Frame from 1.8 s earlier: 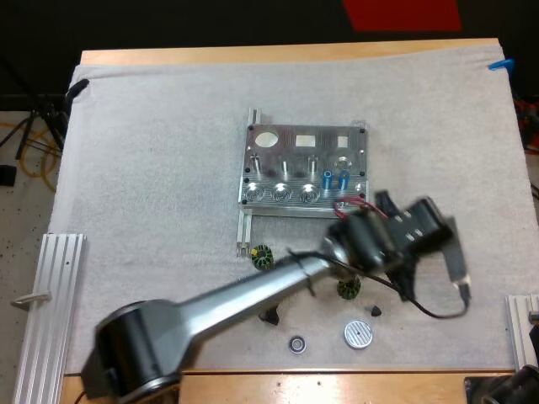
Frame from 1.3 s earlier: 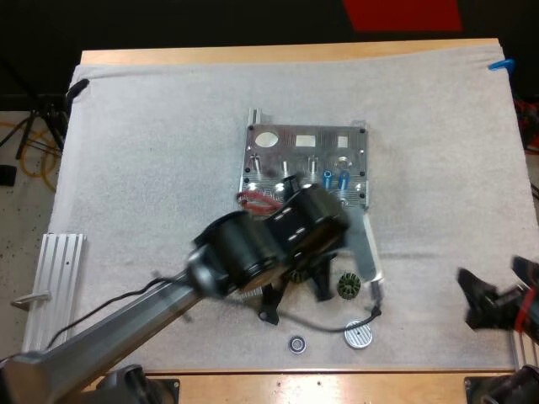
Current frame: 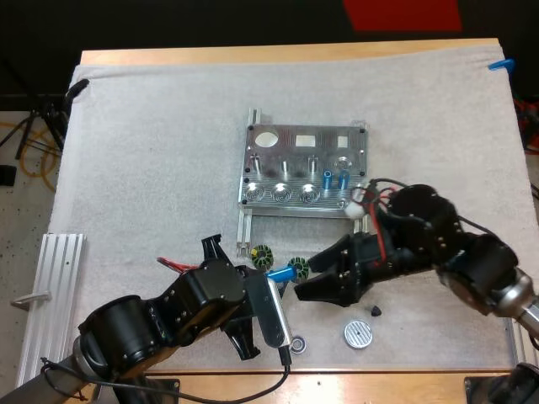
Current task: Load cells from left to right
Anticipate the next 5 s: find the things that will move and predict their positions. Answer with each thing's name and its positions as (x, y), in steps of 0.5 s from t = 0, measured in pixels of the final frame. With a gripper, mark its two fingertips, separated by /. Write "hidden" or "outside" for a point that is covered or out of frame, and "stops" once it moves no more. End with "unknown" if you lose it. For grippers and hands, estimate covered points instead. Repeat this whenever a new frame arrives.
robot's left gripper: (267, 272)/(274, 286) (272, 279)/(279, 293) (279, 279)/(285, 293) (277, 275)/(284, 290) (278, 280)/(284, 294) (276, 280)/(282, 294) (261, 256)/(284, 302) (221, 257)/(259, 300) (210, 259)/(251, 298) (213, 256)/(255, 291) (213, 256)/(255, 291)
robot's right gripper: (302, 291)/(308, 256) (287, 286)/(291, 260) (286, 285)/(288, 268) (289, 293)/(291, 276) (288, 289)/(291, 272) (289, 284)/(291, 275) (289, 278)/(292, 269) (340, 193)/(349, 185) (354, 164)/(362, 155) (353, 168)/(361, 159) (358, 176)/(365, 166)

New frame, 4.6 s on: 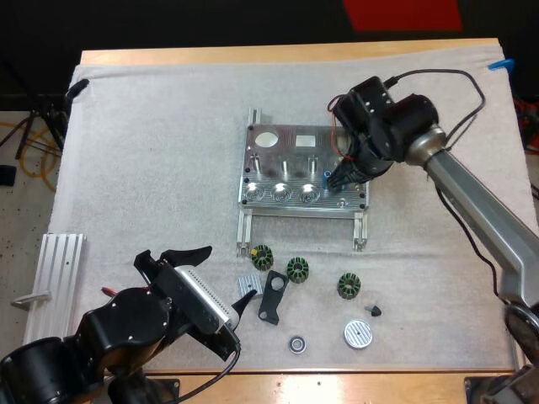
robot's right gripper: (355, 170)/(363, 161) (356, 177)/(364, 168) (356, 183)/(364, 174) (353, 179)/(360, 170) (358, 173)/(366, 165) (355, 177)/(363, 169) (357, 177)/(364, 169) (358, 175)/(366, 167) (360, 178)/(368, 170) (359, 180)/(366, 173) (353, 189)/(378, 165)

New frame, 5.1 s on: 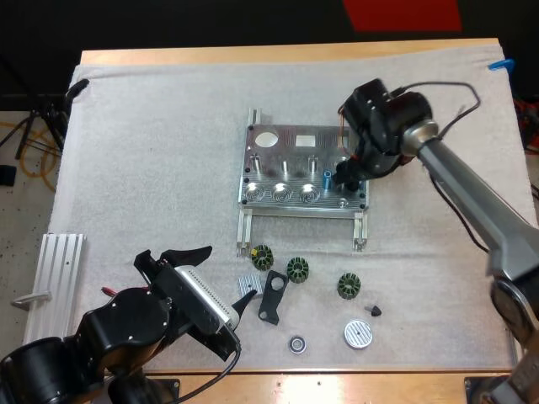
robot's left gripper: (213, 256)/(255, 291) (214, 227)/(258, 263) (176, 141)/(225, 161) (115, 139)/(169, 149) (91, 195)/(151, 208) (78, 302)/(142, 319) (119, 347)/(171, 369) (122, 312)/(173, 330) (131, 289)/(180, 306) stops
robot's right gripper: (353, 185)/(381, 157) (349, 149)/(382, 117) (374, 134)/(411, 105) (467, 105)/(521, 84) (522, 158)/outside (523, 235)/outside (514, 274)/outside (498, 280)/outside (488, 288)/outside (484, 288)/outside (484, 288)/outside

